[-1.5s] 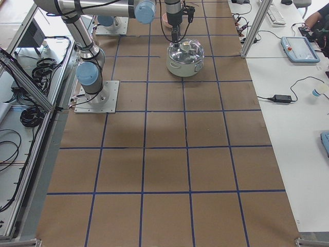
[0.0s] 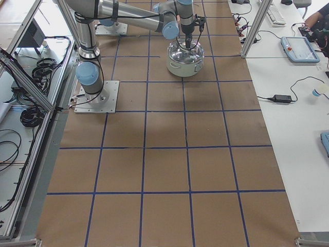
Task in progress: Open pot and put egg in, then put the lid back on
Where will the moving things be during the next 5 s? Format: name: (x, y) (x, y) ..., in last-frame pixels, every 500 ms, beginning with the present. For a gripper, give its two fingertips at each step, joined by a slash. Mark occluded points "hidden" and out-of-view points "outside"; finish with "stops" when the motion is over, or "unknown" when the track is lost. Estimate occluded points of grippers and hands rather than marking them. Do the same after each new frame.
robot's left gripper: (169, 1)/(168, 7) (169, 7)/(166, 12) (170, 11)/(166, 16) (171, 14)/(166, 19) (172, 16)/(166, 20) (172, 19)/(164, 22) (173, 20)/(165, 22) (173, 21)/(164, 23) (173, 22)/(163, 23) stops
robot's right gripper: (190, 41)/(189, 51) (188, 40)/(187, 50) (187, 42)/(187, 51) (186, 45)/(186, 52) (186, 45)/(186, 51) (187, 45)/(186, 51) (190, 41)/(190, 47) (195, 37)/(195, 42) (190, 39)/(189, 45) (188, 41)/(187, 47) (187, 42)/(186, 48)

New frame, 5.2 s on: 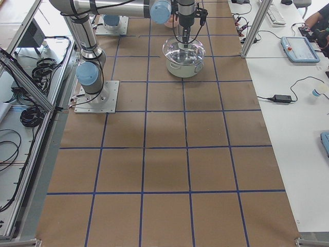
robot's left gripper: (175, 24)/(165, 25) (176, 24)/(166, 25) (176, 24)/(166, 25) (176, 24)/(166, 25) (175, 24)/(166, 25) (174, 25)/(167, 26) (173, 25)/(168, 26) (173, 26)/(168, 26) (173, 24)/(168, 25) (173, 21)/(168, 22) (174, 15)/(169, 16)

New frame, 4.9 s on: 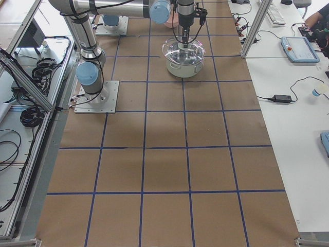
robot's left gripper: (173, 16)/(168, 17) (179, 14)/(175, 16) (184, 20)/(181, 23) (188, 33)/(187, 36) (188, 41)/(187, 44) (188, 37)/(188, 42) (186, 18)/(189, 23) outside/(177, 0) outside outside outside

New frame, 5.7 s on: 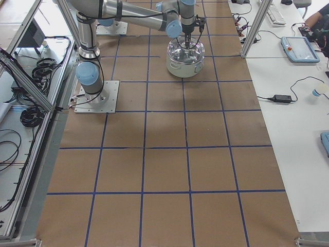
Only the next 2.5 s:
robot's right gripper: (188, 44)/(187, 49) (188, 44)/(188, 50) (188, 43)/(188, 51) (193, 38)/(192, 48) (189, 38)/(187, 49) (183, 37)/(181, 47)

